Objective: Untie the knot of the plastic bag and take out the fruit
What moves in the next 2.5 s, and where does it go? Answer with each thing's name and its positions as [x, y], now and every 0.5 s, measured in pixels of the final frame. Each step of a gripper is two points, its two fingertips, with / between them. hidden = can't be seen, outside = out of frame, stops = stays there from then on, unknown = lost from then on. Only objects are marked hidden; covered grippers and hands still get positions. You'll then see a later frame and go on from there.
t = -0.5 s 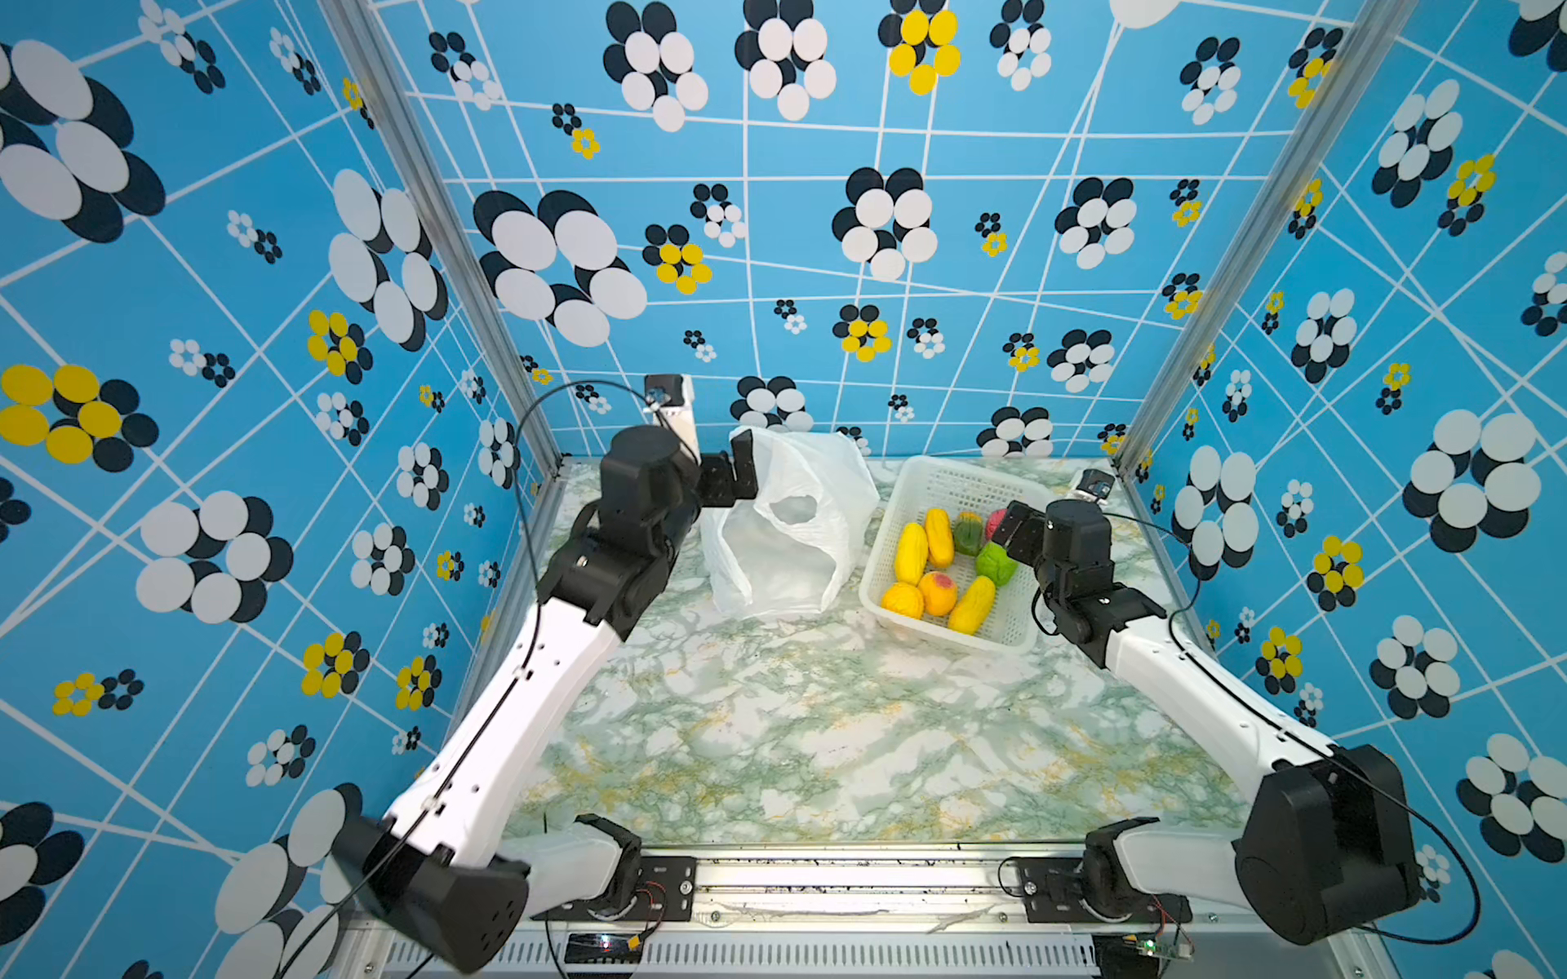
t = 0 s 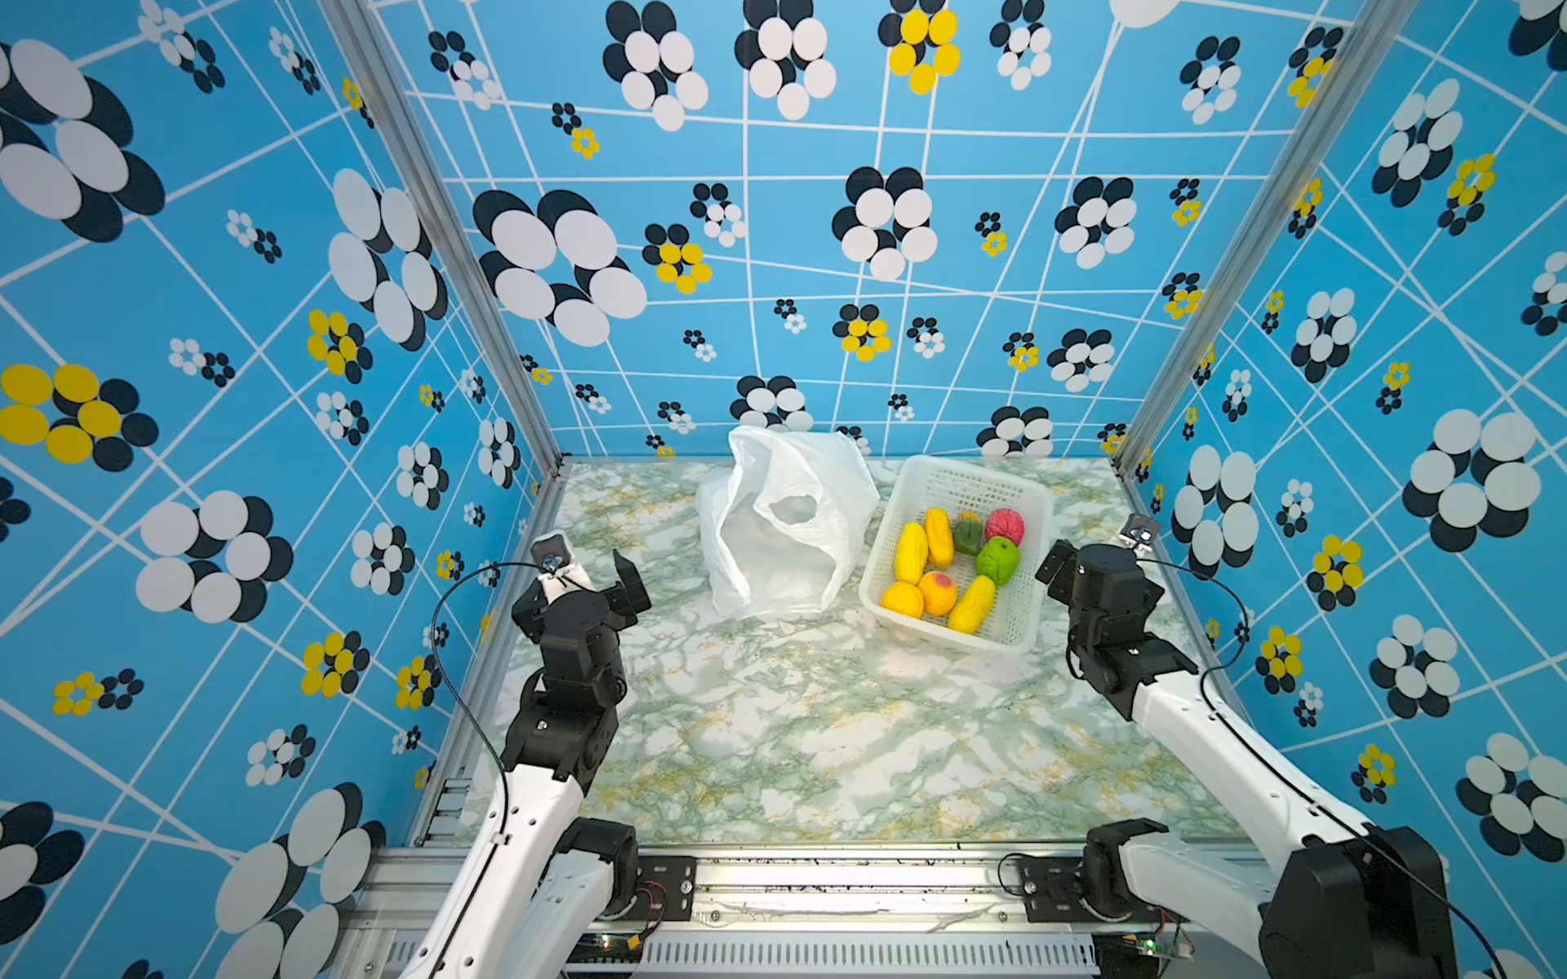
robot's left gripper: [544, 575]/[617, 551] [541, 643]/[606, 614] [548, 644]/[608, 615] [611, 571]/[670, 565] [611, 596]/[670, 592] [614, 582]/[673, 580]
robot's right gripper: [1066, 545]/[1130, 575] [1088, 599]/[1150, 629] [1055, 589]/[1116, 607] [1042, 591]/[1102, 605] stops

